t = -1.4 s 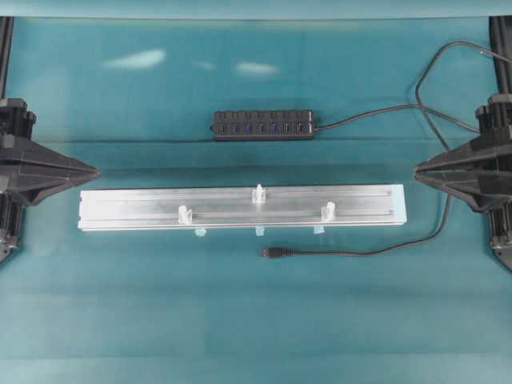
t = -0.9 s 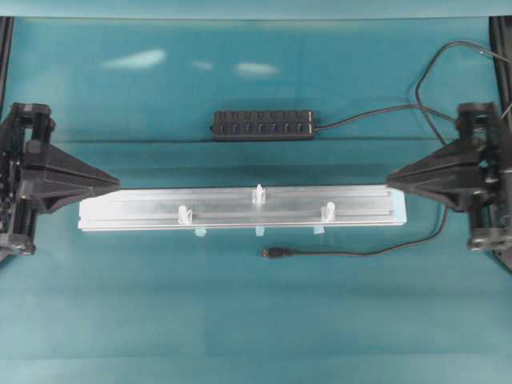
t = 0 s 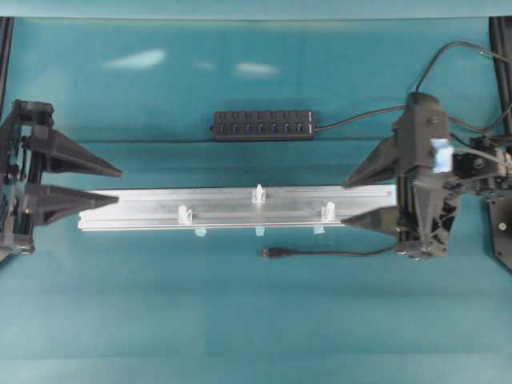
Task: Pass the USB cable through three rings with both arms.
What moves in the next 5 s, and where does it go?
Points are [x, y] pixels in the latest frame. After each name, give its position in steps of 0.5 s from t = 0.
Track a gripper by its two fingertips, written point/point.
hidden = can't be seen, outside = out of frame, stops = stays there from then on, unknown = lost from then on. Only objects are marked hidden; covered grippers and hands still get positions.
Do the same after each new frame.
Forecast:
black USB cable: [450, 174] [451, 174] [452, 173] [454, 173] [454, 173] [454, 173] [454, 173] [454, 173] [454, 173] [457, 170] [469, 162]
robot's right gripper: [348, 213]/[348, 187] [329, 229]/[329, 196] [306, 259]/[305, 224] [298, 264]/[297, 230] [300, 270]/[298, 238] [299, 270]/[297, 240] [297, 268]/[296, 239] [297, 259]/[297, 250] [297, 254]/[296, 252] [297, 254]/[297, 252] [319, 244]/[318, 242]

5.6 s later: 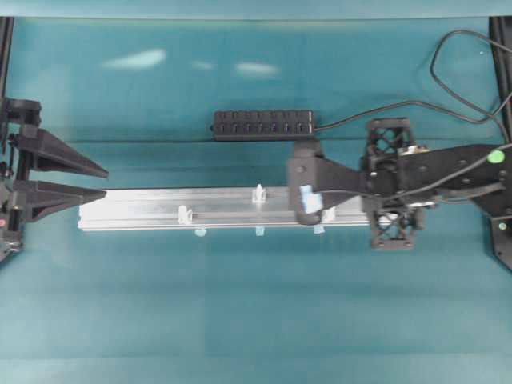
black USB cable: [500, 132] [505, 125] [506, 128] [502, 134] [493, 140] [483, 146] [479, 148] stops
robot's left gripper: [106, 168]/[103, 198] [102, 164]/[99, 194] [103, 162]/[100, 192] [103, 161]/[100, 192] [103, 160]/[100, 191] [116, 159]/[114, 189] [165, 156]/[165, 186] [231, 150]/[235, 205] [281, 159]/[287, 210] [302, 171]/[308, 220] [310, 186]/[315, 233]
robot's right gripper: [374, 188]/[374, 186] [416, 190]/[416, 188] [395, 202]/[395, 201] [375, 209]/[375, 208] [363, 212]/[363, 210] [348, 212]/[348, 211] [343, 212]/[343, 210] stops

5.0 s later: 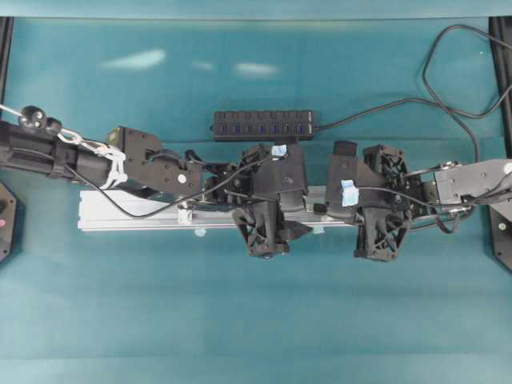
black USB cable: [477, 148] [476, 148] [475, 148] [475, 148] [473, 149] [467, 153] [462, 156] [460, 158] [458, 159] [454, 162] [454, 165]
robot's left gripper: [310, 186]/[315, 233] [317, 188]/[321, 230] [319, 193]/[322, 224] [320, 202]/[322, 215] [320, 204]/[321, 216] [307, 205]/[308, 217] [305, 194]/[305, 207] [305, 193]/[305, 206] [303, 192]/[304, 206] [297, 177]/[299, 214] [245, 166]/[247, 217]
robot's right gripper: [341, 212]/[341, 211] [340, 211]/[340, 210] [340, 212]/[340, 211] [340, 212]/[340, 211] [342, 215]/[342, 210] [340, 232]/[344, 192] [322, 226]/[326, 185] [309, 212]/[313, 187] [308, 202]/[309, 198] [301, 202]/[302, 199] [296, 198]/[296, 196]

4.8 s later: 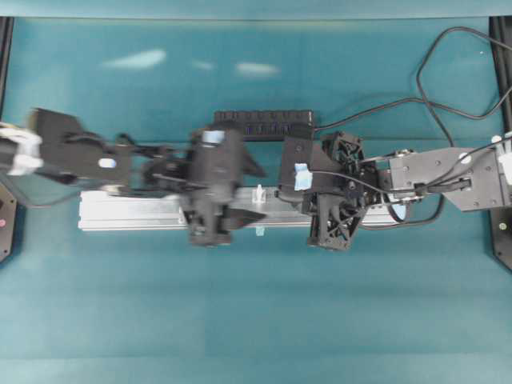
black USB cable: [454, 164] [454, 166] [454, 166] [453, 168] [449, 171] [446, 172] stops
robot's left gripper: [271, 170]/[273, 220] [208, 156]/[209, 210] [199, 157]/[200, 211] [199, 152]/[200, 205] [197, 153]/[199, 206] [192, 157]/[194, 209] [205, 160]/[208, 209] [228, 164]/[231, 211] [236, 166]/[239, 210] [245, 172]/[248, 213] [253, 184]/[254, 201]
robot's right gripper: [295, 200]/[296, 197] [293, 192]/[294, 189] [286, 192]/[286, 189] [280, 194]/[280, 191] [270, 197]/[270, 194] [265, 197]/[265, 195] stops

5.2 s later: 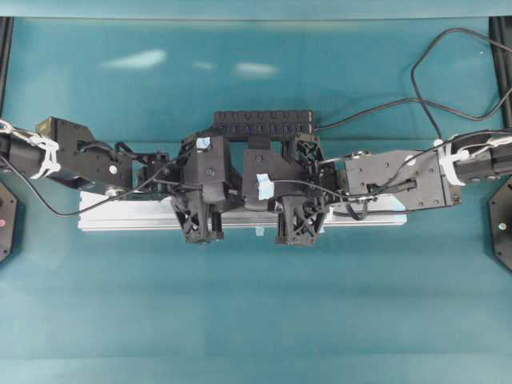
black USB cable: [443, 174] [440, 174] [425, 174] [412, 177] [406, 178] [406, 178] [406, 178] [407, 178] [409, 178] [408, 179] [405, 181]
robot's left gripper: [253, 187]/[254, 199] [253, 187]/[253, 199] [240, 189]/[241, 201] [226, 184]/[226, 196] [225, 180]/[226, 193] [226, 181]/[226, 193] [226, 181]/[227, 193] [227, 176]/[229, 196] [194, 154]/[197, 198] [110, 146]/[110, 193] [98, 157]/[97, 203]
robot's right gripper: [262, 198]/[262, 197] [263, 201]/[264, 196] [268, 219]/[270, 183] [256, 213]/[258, 176] [241, 194]/[245, 163] [237, 188]/[239, 172] [236, 189]/[236, 186] [236, 190]/[236, 188] [238, 190]/[239, 188] [236, 196]/[236, 194] [233, 200]/[233, 199]

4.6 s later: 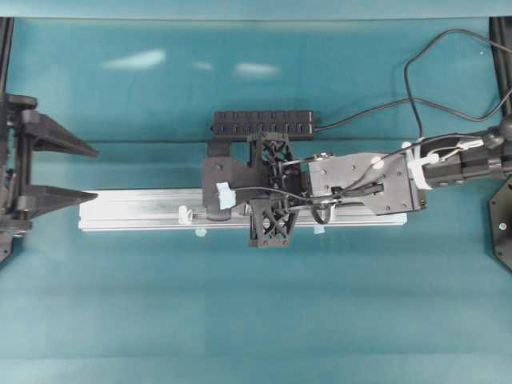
black USB cable: [408, 179] [404, 181] [400, 183] [393, 185] [384, 188] [375, 190] [368, 192] [366, 192] stops
robot's left gripper: [98, 148]/[97, 196] [102, 161]/[101, 206] [110, 169]/[110, 212] [111, 176]/[109, 219] [111, 178]/[109, 221] [111, 178]/[109, 221] [115, 180]/[114, 223] [140, 187]/[140, 228] [162, 192]/[162, 231] [168, 199]/[169, 227] [173, 204]/[173, 223]
robot's right gripper: [236, 196]/[236, 195] [234, 202]/[234, 200] [232, 203]/[232, 202] [225, 212]/[225, 210] [215, 213]/[215, 212] [204, 214]/[204, 212] [194, 216]/[194, 214] [191, 215]/[191, 213] [188, 214]/[189, 213] stops

